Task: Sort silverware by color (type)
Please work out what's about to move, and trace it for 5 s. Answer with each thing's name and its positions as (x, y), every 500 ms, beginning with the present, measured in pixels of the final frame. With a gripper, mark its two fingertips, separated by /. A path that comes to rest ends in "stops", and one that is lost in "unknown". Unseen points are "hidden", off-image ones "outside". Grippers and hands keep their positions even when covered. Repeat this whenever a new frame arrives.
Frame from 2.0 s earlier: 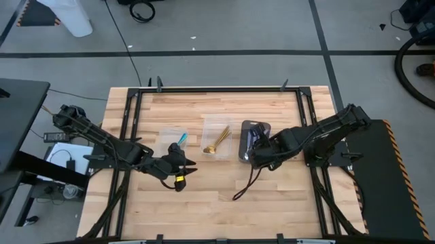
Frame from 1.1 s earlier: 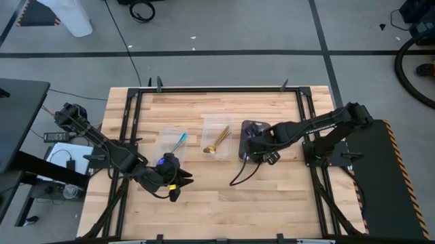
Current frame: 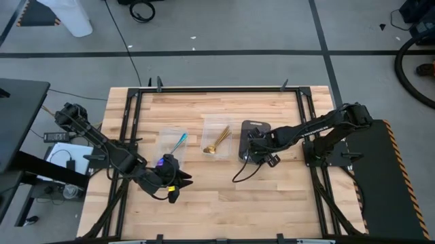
robot's left gripper: (192, 178)/(193, 183) (192, 178)/(193, 182) (193, 175)/(194, 180) (192, 164)/(193, 169) (187, 149)/(188, 155) (177, 141)/(177, 148) (166, 135)/(166, 141) (159, 133)/(159, 139) (161, 135)/(161, 140) (167, 137)/(167, 141) (169, 132)/(170, 136)
robot's right gripper: (256, 149)/(256, 149) (258, 151)/(256, 148) (258, 147)/(255, 141) (256, 139)/(255, 132) (262, 129)/(263, 122) (272, 120)/(273, 112) (294, 109)/(295, 101) (315, 101)/(315, 92) (313, 103)/(313, 95) (303, 108)/(303, 100) (294, 112)/(295, 105)

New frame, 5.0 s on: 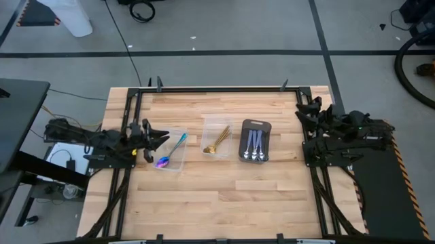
robot's right gripper: (295, 111)/(295, 105) (288, 116)/(289, 110) (283, 120)/(283, 114) (279, 123)/(280, 117) (277, 119)/(279, 114) stops

